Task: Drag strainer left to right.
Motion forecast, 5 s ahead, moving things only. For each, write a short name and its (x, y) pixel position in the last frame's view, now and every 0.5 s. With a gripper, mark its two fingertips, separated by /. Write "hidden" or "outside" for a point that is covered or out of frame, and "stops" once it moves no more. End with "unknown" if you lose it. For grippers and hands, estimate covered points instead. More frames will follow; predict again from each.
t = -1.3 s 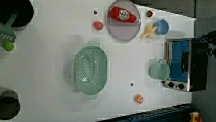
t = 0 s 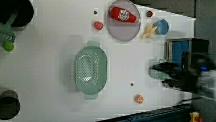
green oval strainer: (91, 70) (91, 70) (91, 70) (92, 70) (96, 70) (101, 71) (114, 69) (127, 68) (135, 69) (141, 69) (146, 69)
black robot gripper: (150, 68)/(162, 82) (115, 67)/(125, 83) (97, 65)/(104, 81) (92, 61)/(96, 77) (97, 61)/(100, 77) (104, 61)/(106, 76) (116, 59)/(118, 73) (127, 59)/(128, 74) (135, 60)/(136, 74) (141, 60)/(142, 74) (147, 59)/(150, 73)

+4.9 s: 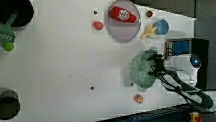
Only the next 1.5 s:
black robot gripper: (146, 60)/(147, 73) (151, 58)/(157, 71) outside outside

